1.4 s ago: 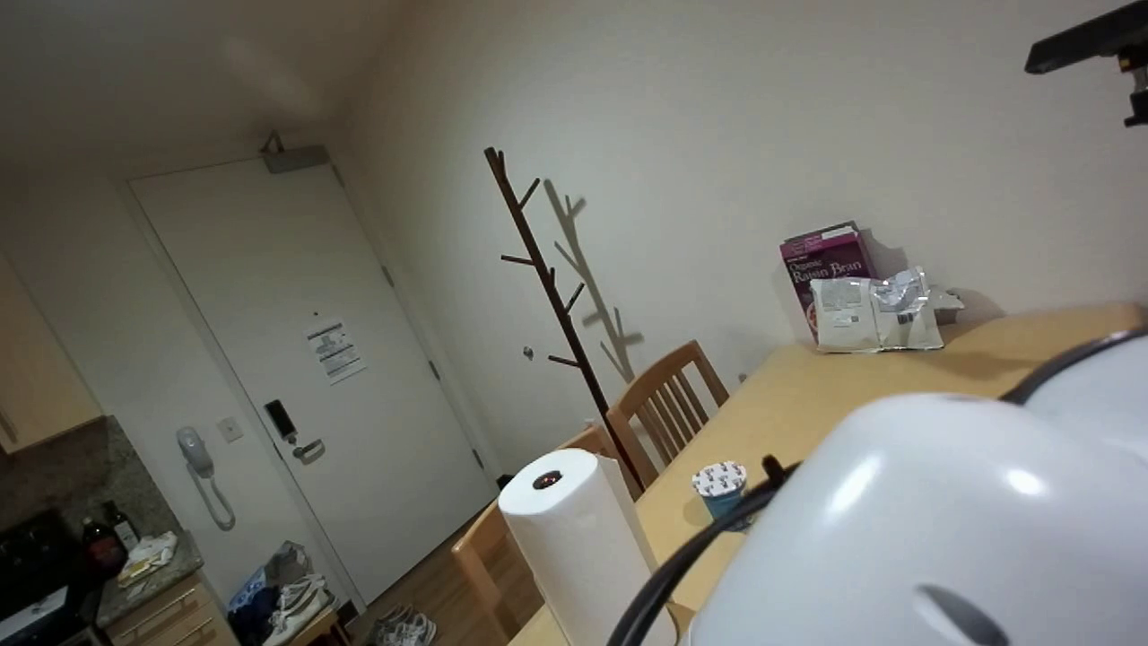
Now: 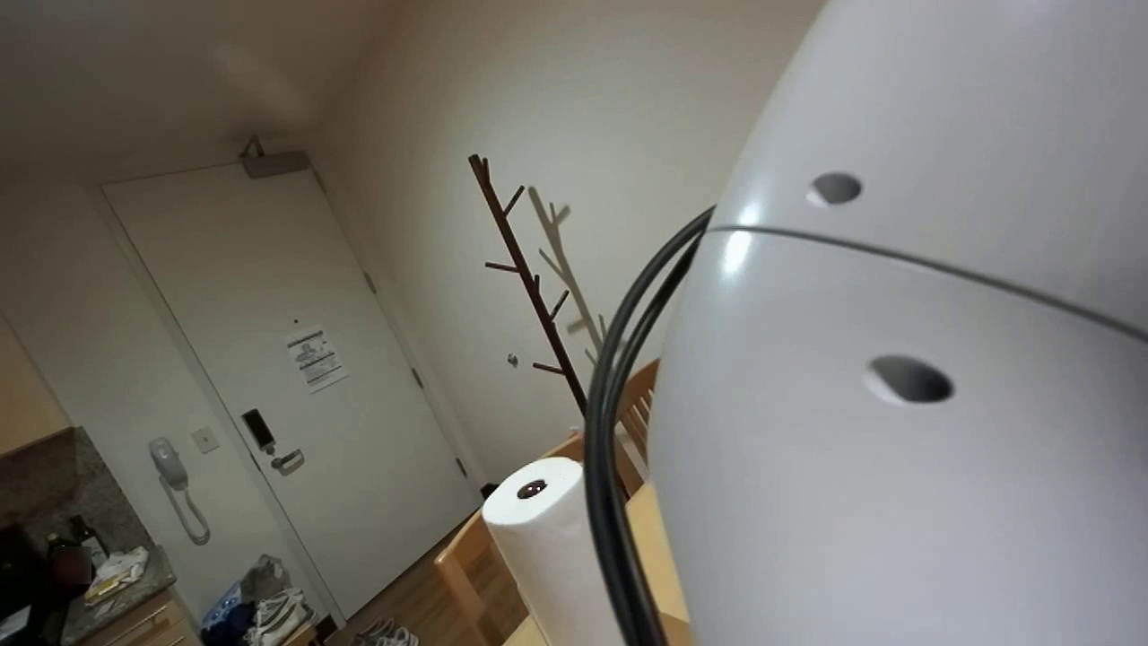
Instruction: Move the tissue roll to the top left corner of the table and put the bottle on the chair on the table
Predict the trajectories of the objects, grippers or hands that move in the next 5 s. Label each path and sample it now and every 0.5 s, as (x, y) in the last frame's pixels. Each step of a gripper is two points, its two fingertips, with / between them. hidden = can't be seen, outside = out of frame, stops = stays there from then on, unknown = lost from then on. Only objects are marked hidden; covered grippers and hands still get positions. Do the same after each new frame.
clear plastic bottle: hidden hidden hidden (150, 633) (202, 565) (245, 481) (278, 378) (375, 374) (471, 369) (566, 335) (604, 325)
black robot gripper: outside outside outside outside outside (234, 532)/(293, 480) (266, 420)/(321, 383) (361, 411)/(414, 378) (456, 401)/(508, 373) (550, 365)/(601, 339) (588, 355)/(638, 330)

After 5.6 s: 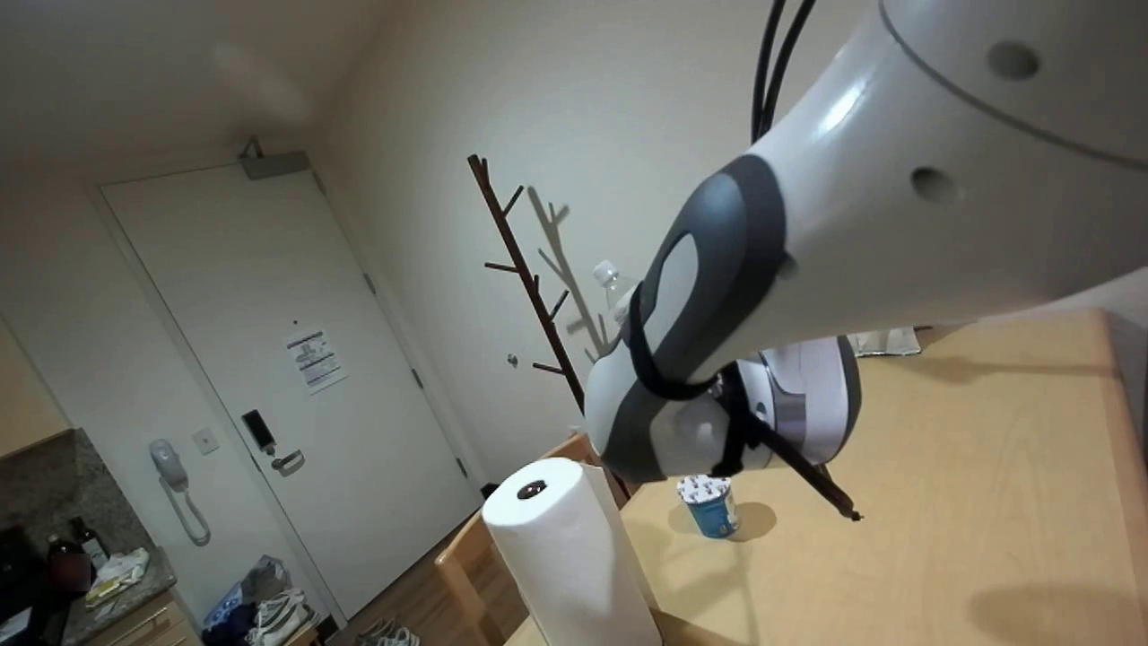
clear plastic bottle: (655, 352) (624, 340) (558, 370) (539, 414) (554, 488) (524, 537) (549, 557) (563, 574) (579, 593) (594, 613) (608, 633)
black robot gripper: (639, 379)/(685, 355) (612, 368)/(655, 340) (547, 407)/(590, 370) (523, 460)/(573, 418) (535, 528)/(590, 492) (509, 586)/(558, 532) (536, 614)/(583, 556) (553, 629)/(600, 570) (571, 644)/(620, 583) (582, 644)/(633, 608) (590, 644)/(646, 635)

